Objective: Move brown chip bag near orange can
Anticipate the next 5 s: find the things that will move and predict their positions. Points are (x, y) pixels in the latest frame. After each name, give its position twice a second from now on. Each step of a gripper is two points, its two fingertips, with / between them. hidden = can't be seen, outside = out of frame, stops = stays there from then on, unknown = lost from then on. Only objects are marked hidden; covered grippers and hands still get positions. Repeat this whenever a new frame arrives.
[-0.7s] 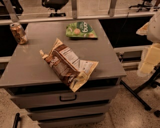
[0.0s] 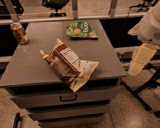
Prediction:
brown chip bag: (69, 65) (69, 65) (69, 65) (69, 65) (69, 65) (68, 65) (68, 64) (64, 57) (59, 46) (57, 39) (55, 39)
robot gripper: (132, 74)/(128, 33) (111, 73)/(107, 36) (93, 74)/(89, 41) (79, 79)/(78, 48) (73, 81)/(74, 55) (71, 80)/(73, 61) (71, 79)/(72, 67) (67, 69)/(69, 63) (62, 56)/(65, 51) (58, 48)/(61, 44) (53, 46)/(58, 42)

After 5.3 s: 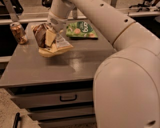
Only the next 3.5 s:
brown chip bag: (50, 40) (46, 42) (42, 43) (41, 44) (41, 45) stops
robot gripper: (48, 47)/(52, 43) (42, 48)/(48, 44) (38, 49)/(43, 45) (37, 50)/(43, 45) (36, 51)/(43, 44) (33, 52)/(46, 42) (30, 52)/(49, 38) (36, 45)/(51, 33)

